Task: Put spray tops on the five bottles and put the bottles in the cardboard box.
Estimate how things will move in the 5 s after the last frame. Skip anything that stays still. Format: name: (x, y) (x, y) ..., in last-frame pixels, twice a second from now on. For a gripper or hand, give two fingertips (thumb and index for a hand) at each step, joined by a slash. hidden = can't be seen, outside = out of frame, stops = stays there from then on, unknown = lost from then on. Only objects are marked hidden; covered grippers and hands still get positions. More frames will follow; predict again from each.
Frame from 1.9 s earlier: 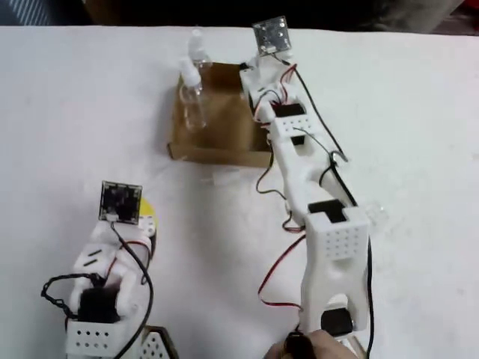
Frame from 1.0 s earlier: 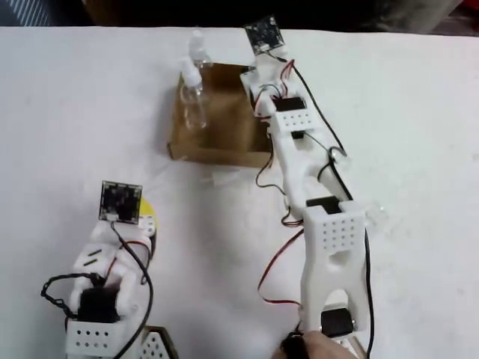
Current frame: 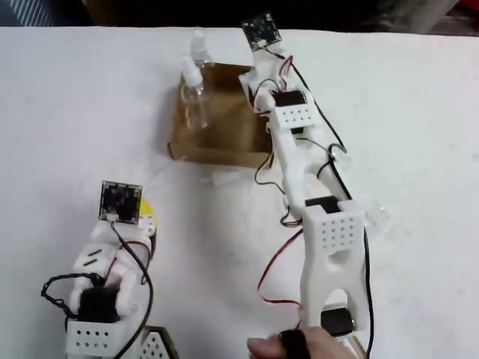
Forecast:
clear plastic bottle: hidden hidden hidden hidden hidden (261, 87) (261, 87) (253, 96) (233, 109) stops
white spray top with tube: hidden hidden hidden (273, 43) (273, 44) (274, 46) (274, 46) (275, 52) (269, 61) stops
right gripper: (256, 69)/(274, 62) (258, 69)/(276, 62) (258, 68)/(276, 61) (259, 67)/(277, 60) (260, 68)/(277, 60) (261, 68)/(278, 61) (261, 68)/(278, 61) (263, 70)/(281, 64) (262, 72)/(282, 66) (283, 69)/(301, 69) (288, 68)/(306, 70)
human hand: (248, 343)/(253, 357) (245, 337)/(258, 357) (243, 337)/(260, 358) (242, 342)/(260, 358) (242, 343)/(260, 358) (242, 352)/(260, 358) (242, 356)/(261, 358) outside outside outside (312, 348)/(308, 357)

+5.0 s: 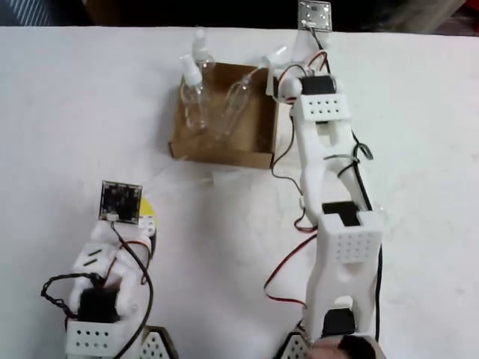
brown cardboard box: (225, 115) (225, 115) (225, 115) (225, 115) (225, 115) (225, 115) (225, 115) (225, 115) (224, 117) (224, 118) (221, 128)
clear bottle with white spray top: (193, 95) (193, 95) (193, 95) (193, 95) (193, 95) (193, 95) (193, 95) (193, 95) (193, 96) (192, 97) (190, 108)
clear bottle with white spray top: (203, 64) (203, 64) (203, 64) (203, 64) (203, 64) (203, 64) (203, 64) (203, 64) (203, 66) (203, 67) (200, 79)
clear plastic bottle: (234, 108) (234, 107) (234, 109) (234, 109) (234, 109) (234, 109) (234, 109) (234, 109) (233, 111) (233, 113) (231, 123)
white spray top with tube: (267, 63) (267, 63) (267, 63) (267, 63) (267, 63) (267, 63) (267, 63) (267, 63) (267, 64) (267, 66) (265, 75)
right gripper: (288, 68)/(306, 70) (284, 76)/(302, 78) (293, 93)/(309, 93) (294, 108)/(310, 106) (289, 122)/(304, 119) (281, 133)/(295, 130) (278, 138)/(291, 134) (270, 137)/(283, 132) (268, 141)/(281, 136) (266, 145)/(279, 140) (265, 156)/(277, 152)
human hand: (312, 348)/(308, 357) (324, 357)/(333, 358) outside outside outside outside outside outside outside outside outside

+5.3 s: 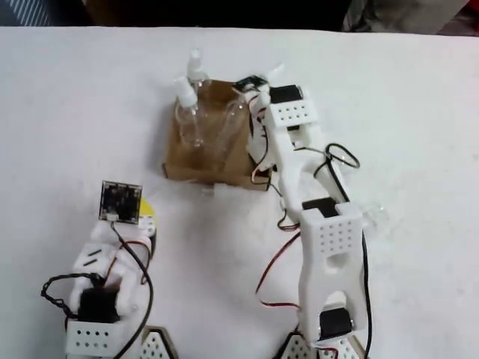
brown cardboard box: (220, 135) (219, 147) (219, 157) stops
clear bottle with white spray top: (188, 114) (185, 128) (183, 139) stops
clear bottle with white spray top: (198, 85) (194, 99) (191, 111) stops
clear plastic bottle: (230, 129) (227, 141) (225, 151) (226, 153) (227, 155) (227, 155) (227, 156) (231, 157) stops
white spray top with tube: (264, 80) (260, 90) (258, 99) (258, 102) (259, 105) (258, 104) (254, 101) (253, 104) (254, 105) hidden hidden
white spray top with tube: (220, 191) (219, 206) (218, 218) stops
right gripper: (263, 163)/(275, 159) (263, 176)/(275, 171) (264, 181)/(276, 176) (270, 154)/(282, 150) (273, 128)/(286, 125) (264, 104)/(282, 105) (260, 82)/(284, 91) (254, 88)/(279, 99) (267, 94)/(292, 104) (259, 101)/(283, 107) (248, 103)/(271, 108)

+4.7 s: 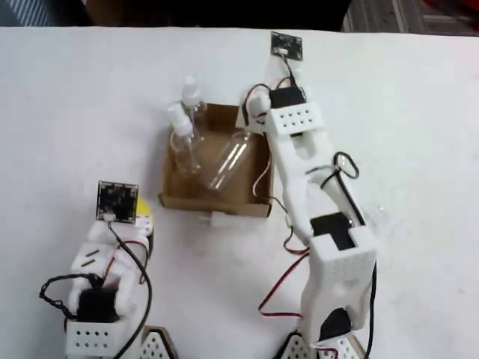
white spray top with tube: hidden hidden (243, 106) hidden hidden hidden (252, 104) (257, 106) (257, 106) hidden hidden
left gripper: (139, 197)/(133, 197) (139, 197)/(133, 197) (139, 197)/(133, 197) (139, 197)/(133, 197) (139, 197)/(133, 197) (139, 197)/(133, 197) (137, 191)/(131, 191) (131, 177)/(125, 177) (182, 166)/(175, 163) (239, 149)/(231, 145) (282, 133)/(273, 129)
right gripper: (249, 104)/(272, 108) (247, 102)/(270, 107) (243, 100)/(267, 105) (244, 107)/(265, 111) (243, 107)/(264, 111) (247, 108)/(269, 114) (267, 120)/(289, 127) (307, 144)/(329, 150) (347, 202)/(367, 207) (347, 211)/(367, 216) (346, 219)/(367, 223)

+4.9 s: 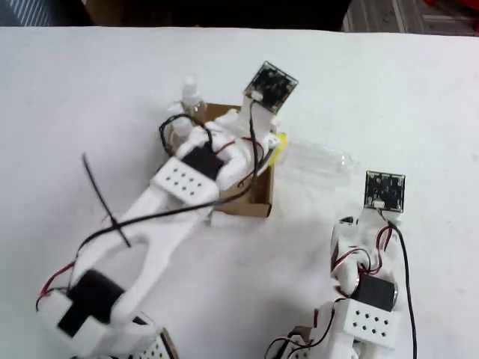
white spray top with tube: (218, 219) (218, 219) (218, 219) (218, 219) (218, 219) (218, 219) (218, 219) (213, 219) (201, 219) (183, 220) (141, 226)
left gripper: (284, 135)/(276, 130) (270, 128)/(260, 123) (261, 122)/(248, 116) (261, 121)/(245, 116) (255, 123)/(241, 118) (252, 124)/(241, 119) (250, 125)/(242, 121) (253, 128)/(247, 124) (265, 134)/(259, 130) (279, 138)/(273, 134) (303, 137)/(297, 133)

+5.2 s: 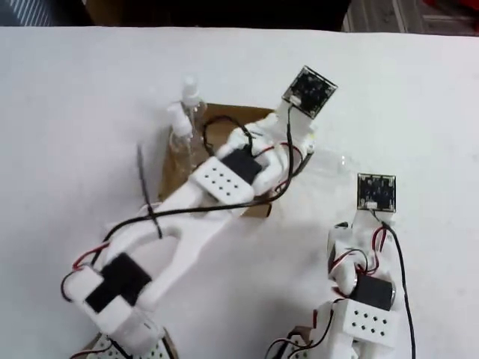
brown cardboard box: (219, 159) (219, 159) (219, 159) (219, 159) (218, 160) (215, 161) (209, 164) (202, 168) stops
clear bottle with white spray top: (183, 141) (183, 141) (183, 141) (183, 141) (182, 141) (179, 143) (173, 146) (166, 149) stops
clear bottle with white spray top: (195, 112) (195, 112) (195, 112) (195, 112) (194, 113) (191, 115) (185, 119) (179, 123) stops
clear plastic bottle: hidden hidden (227, 166) (228, 166) (228, 167) (226, 169) (220, 176) (212, 182) stops
left gripper: (311, 137)/(305, 132) (313, 128)/(299, 123) (309, 117)/(283, 111) (308, 123)/(279, 114) (311, 127)/(281, 119) (311, 130)/(282, 124) (307, 138)/(281, 130) (301, 154)/(287, 146) (298, 161)/(294, 151) (301, 164)/(297, 153) (303, 169)/(299, 157)

